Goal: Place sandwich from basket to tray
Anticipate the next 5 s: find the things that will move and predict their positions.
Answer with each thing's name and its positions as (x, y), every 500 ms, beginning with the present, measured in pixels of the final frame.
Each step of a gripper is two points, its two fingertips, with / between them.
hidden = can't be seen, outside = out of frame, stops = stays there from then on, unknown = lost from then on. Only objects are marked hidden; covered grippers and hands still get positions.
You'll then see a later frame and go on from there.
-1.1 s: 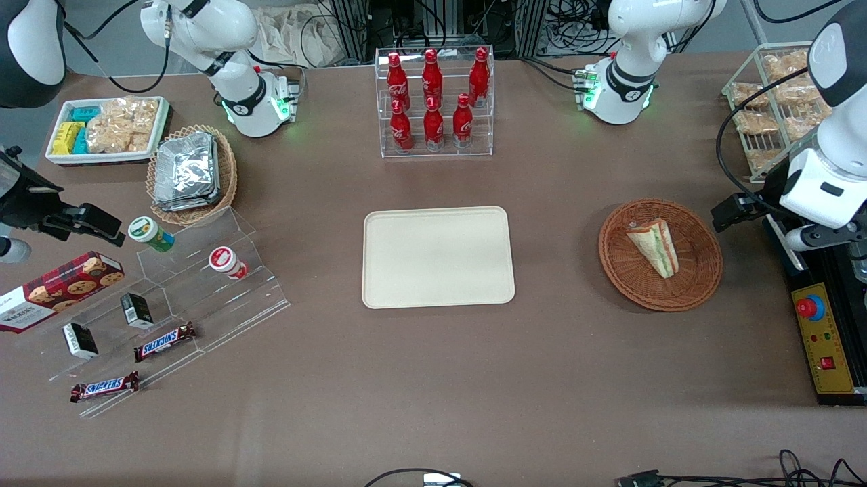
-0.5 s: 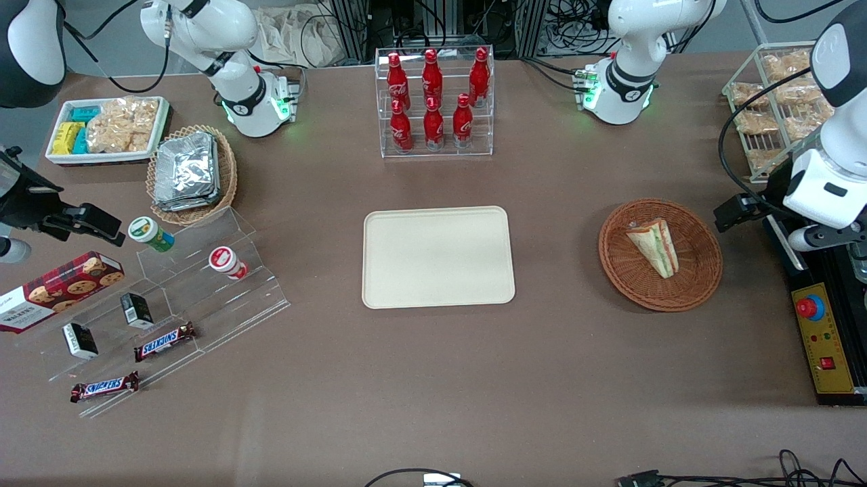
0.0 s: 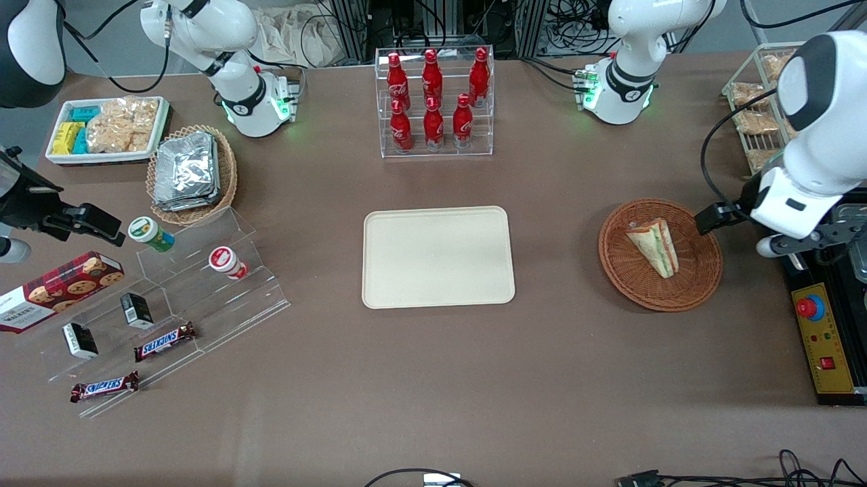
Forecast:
wrapped triangular sandwich: (656, 248) (656, 248) (656, 248) (656, 248) (656, 248) (656, 248) (669, 253) (710, 264) (699, 270) (613, 270) (541, 267)
gripper: (702, 230)/(750, 219) (678, 236)/(718, 226) (665, 231)/(702, 221) (649, 234)/(685, 225) (639, 239)/(672, 231) (645, 239)/(659, 235) (657, 239)/(664, 238) (711, 246)/(721, 244) (718, 262)/(731, 260) (619, 255)/(631, 252) (513, 260)/(523, 256)

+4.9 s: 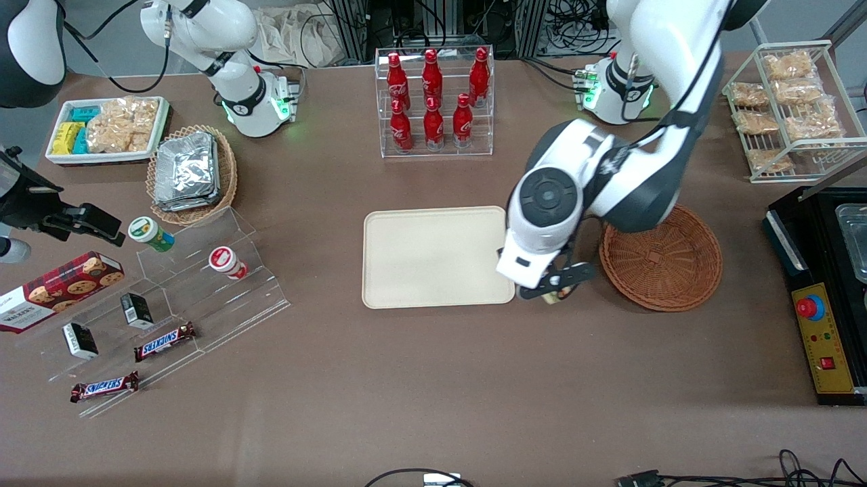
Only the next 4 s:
wrapped triangular sandwich: (546, 269) (524, 261) (502, 253) (496, 249) stops
gripper: (528, 257)/(539, 253) (495, 259)/(504, 256) (489, 239)/(497, 238) (489, 236)/(496, 236) (489, 232)/(497, 233) (481, 232)/(508, 234) (498, 226)/(539, 227) (615, 232)/(668, 227) (683, 234)/(738, 226)

